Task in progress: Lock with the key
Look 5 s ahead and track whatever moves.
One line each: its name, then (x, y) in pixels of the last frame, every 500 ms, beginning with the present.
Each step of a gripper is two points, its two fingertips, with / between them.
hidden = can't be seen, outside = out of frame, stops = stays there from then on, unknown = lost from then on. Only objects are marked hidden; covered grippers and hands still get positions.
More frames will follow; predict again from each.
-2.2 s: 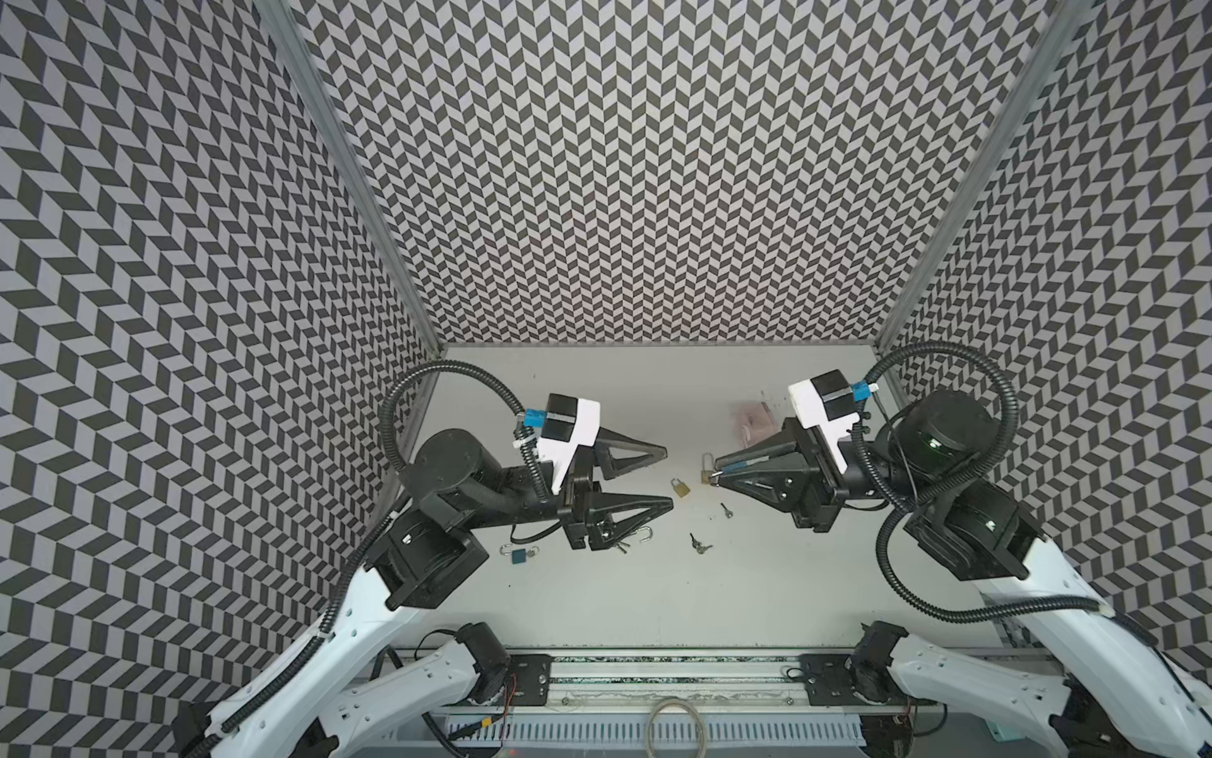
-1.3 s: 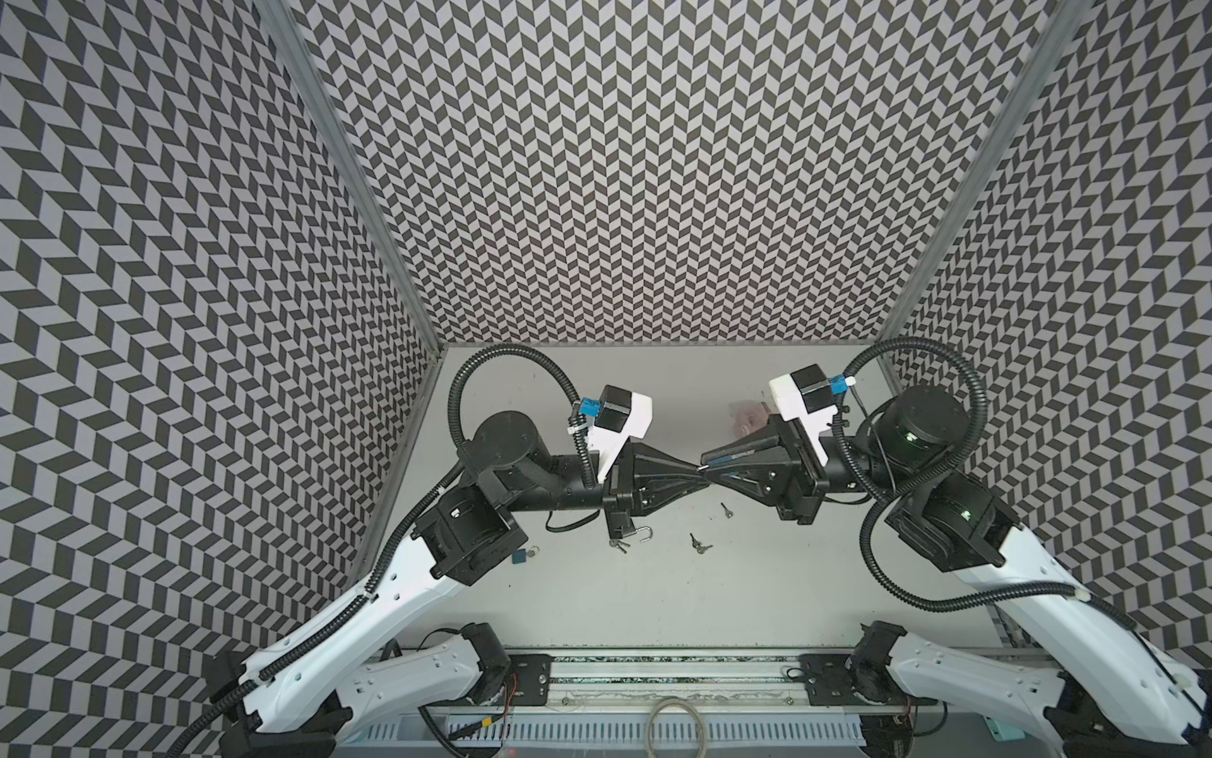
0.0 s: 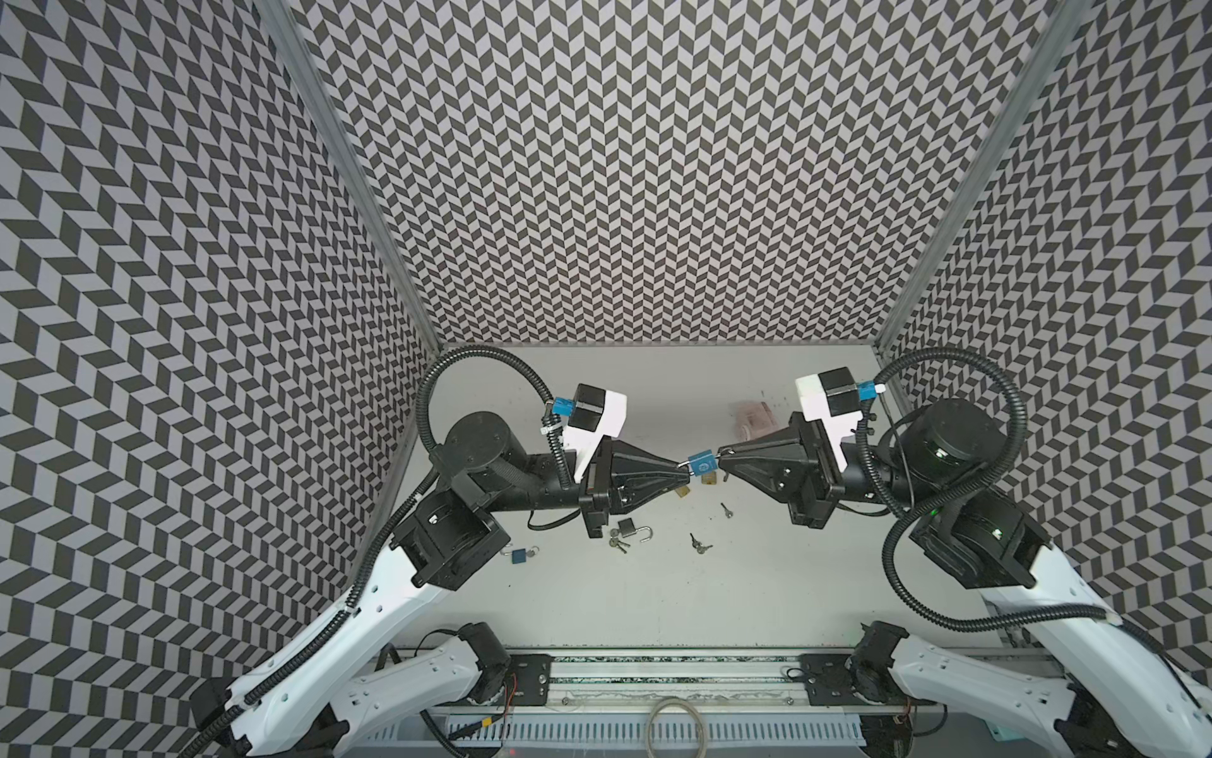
small blue padlock: (701, 462) (661, 455) (626, 457) (615, 465) (617, 466) (615, 463) (614, 462) (611, 461) (606, 459) (618, 468) (649, 489)
small silver keys: (722, 457) (724, 449) (705, 501) hidden hidden hidden hidden hidden hidden (678, 555) (678, 555)
left gripper: (689, 468)/(689, 474) (652, 462)/(653, 466) (620, 463)/(622, 466) (611, 468)/(613, 473) (612, 469)/(614, 475) (609, 467)/(611, 473) (608, 466)/(610, 472) (605, 465)/(607, 470) (600, 462)/(602, 468) (613, 470)/(614, 476) (643, 491)/(643, 496)
right gripper: (718, 451)/(718, 460) (723, 447)/(723, 454) (701, 497)/(703, 503) (674, 543)/(678, 549) (658, 533)/(661, 540) (656, 544)/(661, 551) (657, 556)/(667, 564) (655, 553)/(669, 567) (653, 550)/(674, 570) (661, 527)/(692, 558) (679, 476)/(676, 533)

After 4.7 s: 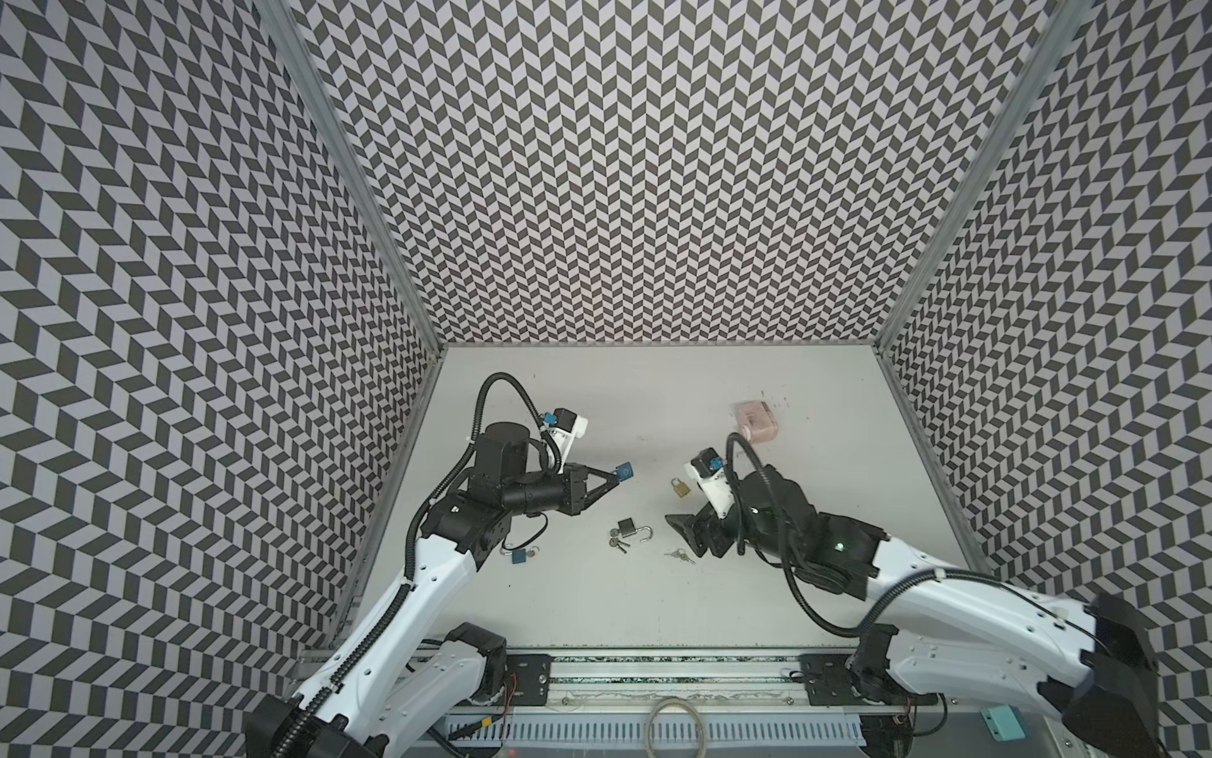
small blue padlock: (623, 472) (659, 495) (665, 497) (669, 498) hidden hidden (659, 500) (659, 500) (659, 500) (659, 500) hidden
black padlock: (631, 527) (631, 527) (631, 527) (631, 527) (631, 527) (631, 527) (631, 527) (631, 527) hidden hidden (661, 496)
large bunch of keys: (617, 542) (617, 542) (617, 542) (617, 542) (617, 542) (617, 542) (617, 542) hidden (617, 544) (617, 547) (641, 530)
left gripper: (617, 474)/(619, 479) (652, 497)/(651, 503) (654, 496)/(651, 506) (644, 487)/(642, 507) (618, 480)/(616, 502) (600, 478)/(599, 502) (619, 496)/(622, 521) (637, 515)/(633, 541) (643, 524)/(636, 543) (639, 526)/(635, 541) (658, 505)/(655, 516)
right gripper: (665, 517)/(699, 553) (680, 467)/(669, 528) (662, 486)/(668, 529) (660, 492)/(666, 513) (654, 495)/(661, 512) (652, 499)/(662, 514) (665, 501)/(687, 527) (676, 499)/(701, 531) (680, 496)/(706, 531) (683, 491)/(706, 526) (688, 478)/(684, 500)

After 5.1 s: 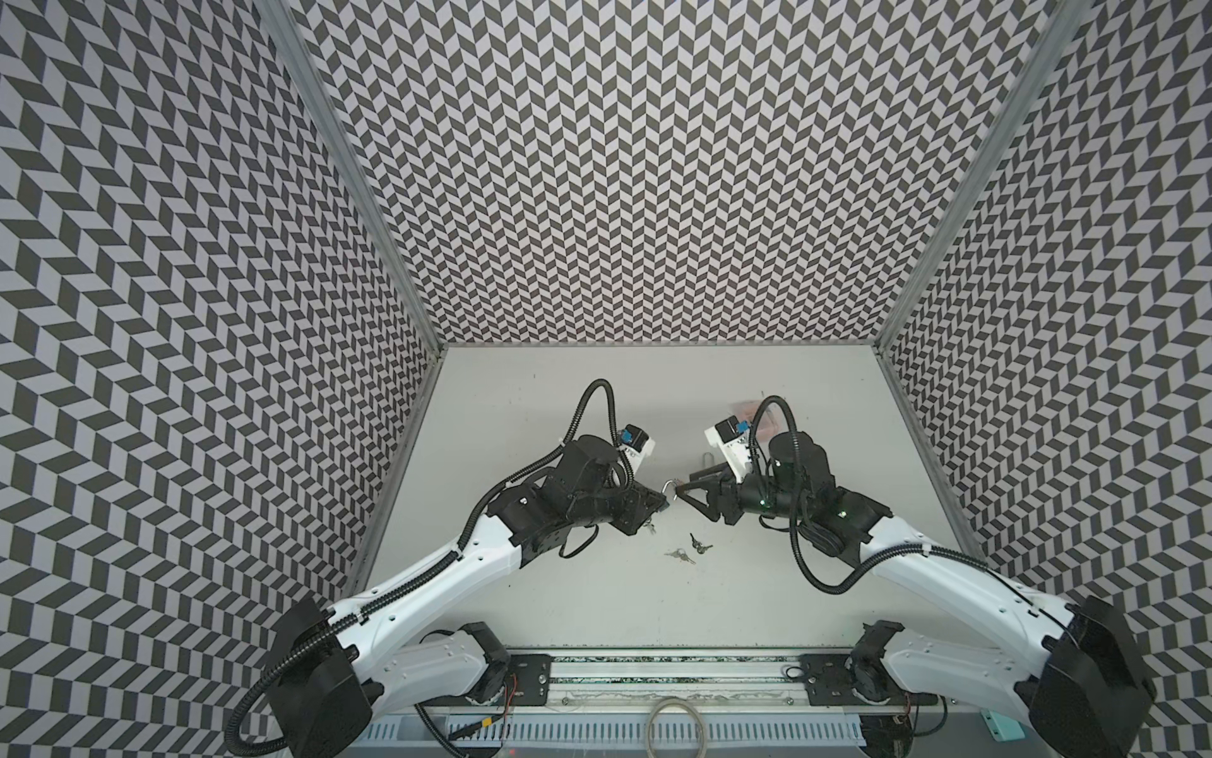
black padlock: (661, 496) (666, 499) (668, 502) (673, 486) (678, 468) (684, 453) (689, 462) (688, 470) (689, 477) (697, 479) (702, 478)
large bunch of keys: (650, 523) (654, 521) (650, 526) (655, 505) (661, 479) (663, 466) hidden hidden hidden (678, 500) (682, 501)
left gripper: (665, 496)/(663, 506) (670, 500)/(668, 510) (670, 504)/(667, 513) (655, 473)/(670, 500) (636, 438)/(674, 485) (686, 449)/(693, 481) (695, 459)/(695, 470) (696, 470)/(696, 481) (696, 471)/(699, 492) (696, 457)/(707, 503) (702, 476)/(708, 503)
right gripper: (689, 474)/(676, 491) (682, 478)/(675, 495) (682, 493)/(676, 503) (688, 479)/(685, 487) (695, 460)/(695, 468) (703, 445)/(703, 453) (705, 451)/(705, 459) (697, 456)/(697, 465) (694, 460)/(694, 470) (704, 460)/(704, 469) (707, 460)/(707, 468)

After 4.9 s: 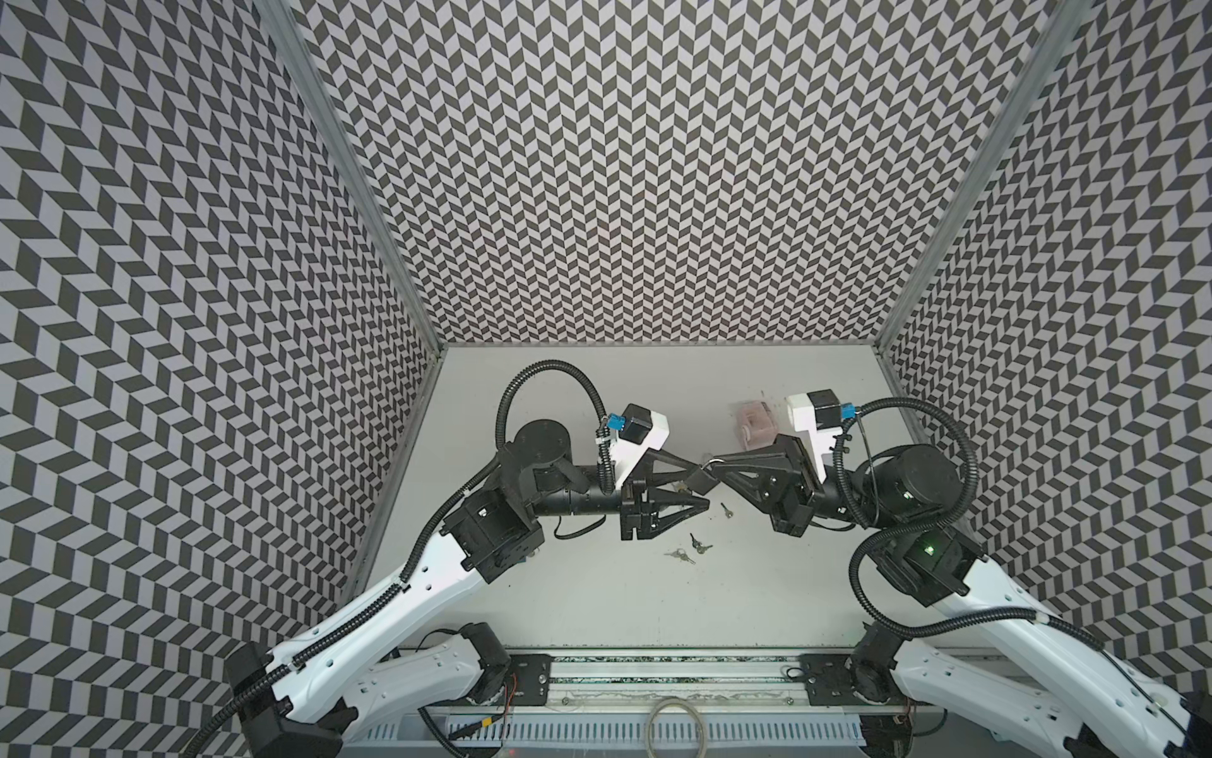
black padlock: (703, 479) (701, 476) (678, 506) (655, 536) (643, 526) (633, 517) (633, 517) (633, 517) (633, 517) (633, 517) hidden
large bunch of keys: (684, 498) (678, 508) (617, 488) (557, 468) (562, 472) (566, 476) hidden hidden (646, 580) stops
left gripper: (703, 470)/(710, 504) (701, 493)/(701, 500) (633, 475)/(634, 481) (566, 457)/(568, 462) (571, 462)/(572, 468) (584, 477)/(583, 483) (624, 531)/(620, 541) (651, 563)/(648, 574) (653, 563)/(648, 585) (547, 454)/(551, 483) (493, 435)/(500, 460)
right gripper: (708, 460)/(708, 468) (705, 459)/(705, 466) (677, 492)/(680, 498) (650, 525)/(655, 531) (636, 512)/(642, 518) (638, 495)/(641, 502) (704, 462)/(691, 471) (746, 442)/(723, 453) (734, 445)/(741, 488) (630, 539)/(658, 569) (546, 553)/(555, 584)

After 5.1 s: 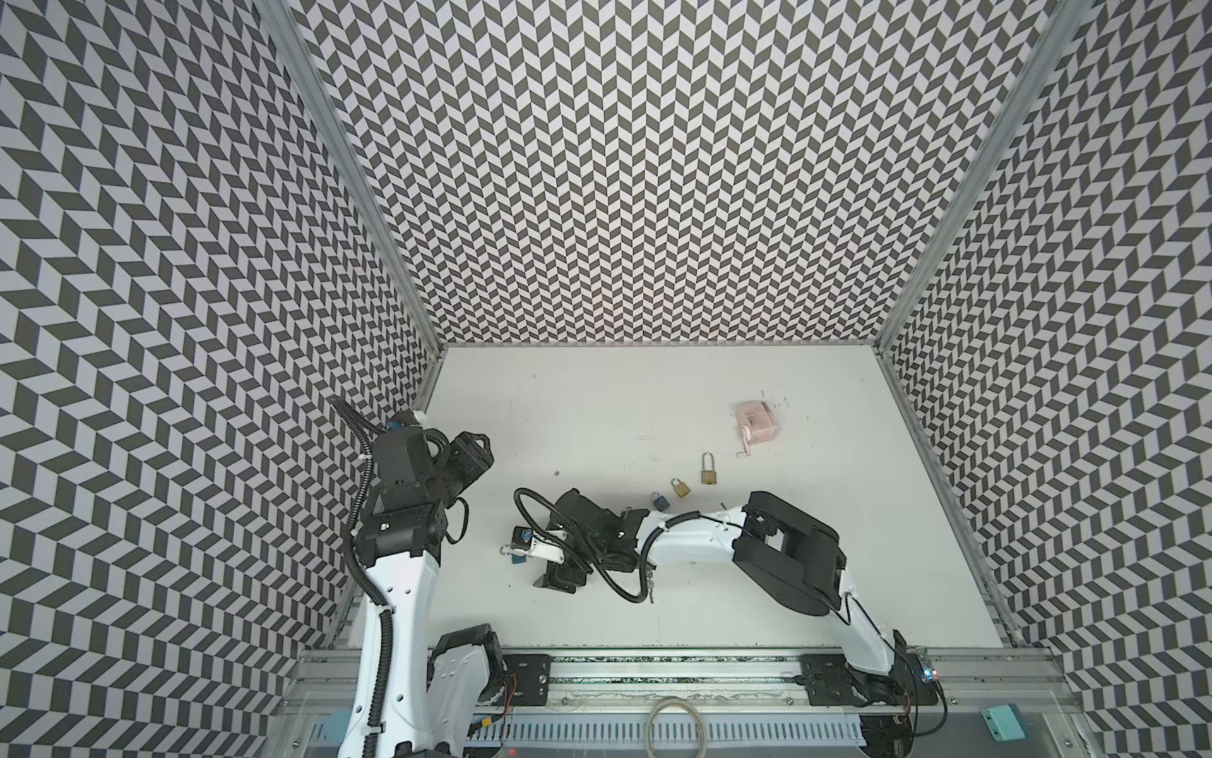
blue padlock with key: (519, 555) (515, 553) (513, 553) (512, 557) (511, 557) hidden (651, 460) (662, 472) (666, 476) (667, 476) (653, 457)
left gripper: (485, 436)/(492, 460) (485, 436)/(492, 460) (485, 436)/(492, 460) (485, 436)/(492, 460) (485, 436)/(492, 460) (494, 430)/(498, 459) (566, 424)/(585, 430) (634, 436)/(640, 481) (658, 454)/(658, 482) (659, 461)/(659, 472) (640, 438)/(640, 445)
right gripper: (530, 551)/(534, 584) (517, 536)/(525, 563) (509, 542)/(517, 568) (506, 548)/(511, 568) (508, 551)/(511, 567) (543, 563)/(551, 574) (650, 457)/(646, 468) (662, 465)/(663, 482) (665, 468)/(670, 487) (665, 468)/(670, 487) (695, 423)/(697, 478)

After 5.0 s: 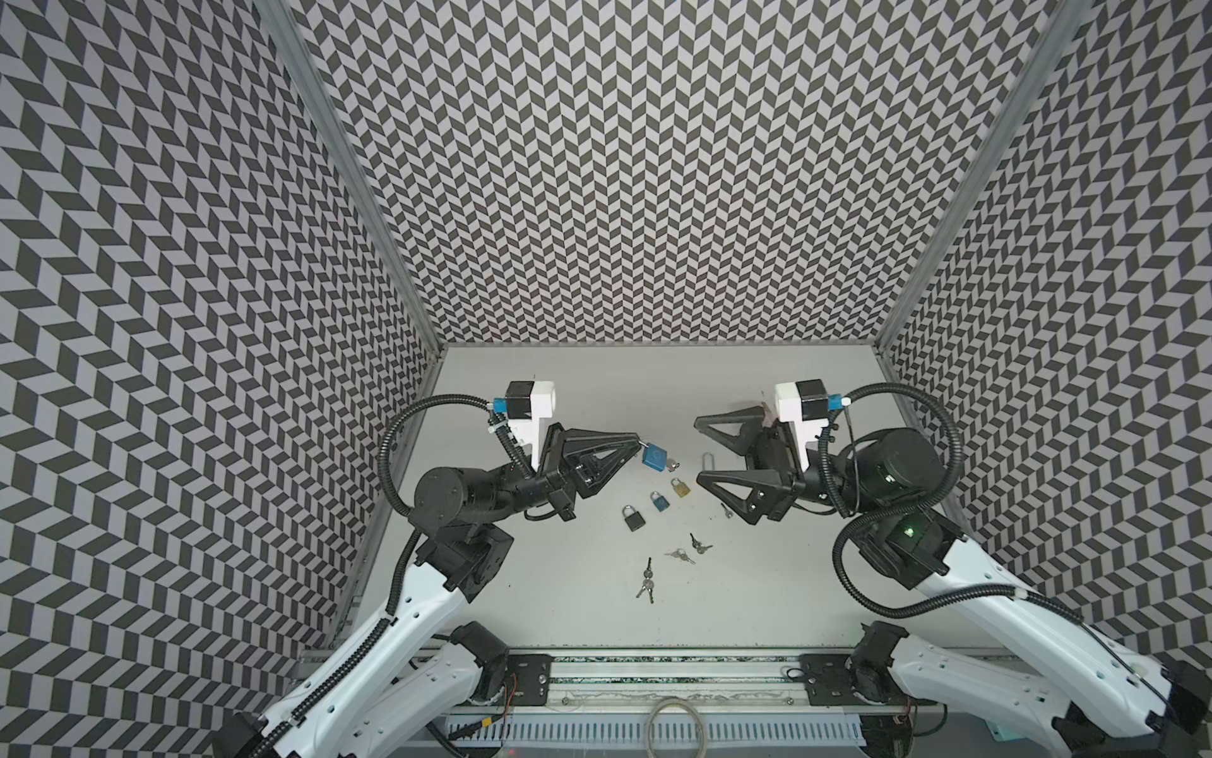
blue padlock with key: (653, 457) (659, 460) (653, 457) (655, 455) (654, 455) (653, 456) (651, 459) (673, 465) (682, 474) stops
left gripper: (640, 438)/(640, 445) (648, 443)/(648, 451) (644, 440)/(644, 447) (644, 440)/(644, 447) (643, 439)/(644, 447) (642, 433)/(643, 450) (642, 421)/(642, 459) (653, 423)/(660, 464) (664, 446)/(669, 476) (667, 463)/(669, 475) (667, 464)/(669, 474)
right gripper: (695, 423)/(697, 478) (659, 423)/(653, 464) (657, 436)/(653, 460) (652, 444)/(650, 465) (651, 445)/(651, 465) (651, 447)/(651, 465) (650, 451)/(651, 468) (673, 456)/(674, 473) (682, 466)/(684, 482) stops

